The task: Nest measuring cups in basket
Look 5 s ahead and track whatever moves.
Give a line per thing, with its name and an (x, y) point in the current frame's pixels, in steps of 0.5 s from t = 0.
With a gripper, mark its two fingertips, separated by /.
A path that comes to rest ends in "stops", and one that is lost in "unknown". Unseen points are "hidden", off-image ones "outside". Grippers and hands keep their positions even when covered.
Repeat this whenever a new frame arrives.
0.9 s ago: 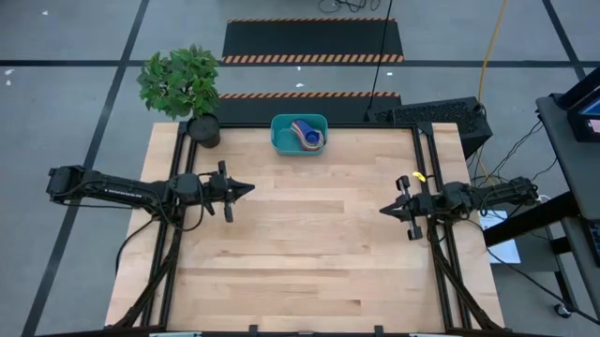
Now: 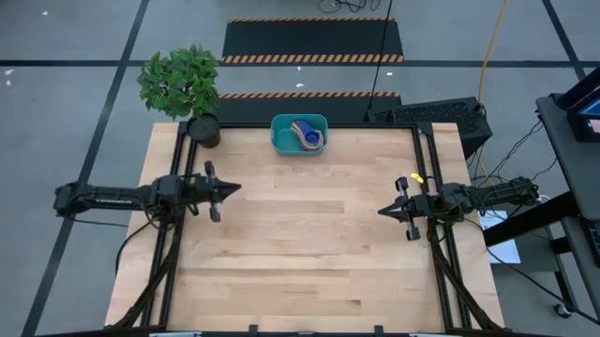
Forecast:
robot's left gripper: (242, 186)/(242, 187) (235, 184)/(235, 185) (235, 189)/(235, 190) (235, 190)/(235, 190) (236, 198)/(235, 199) stops

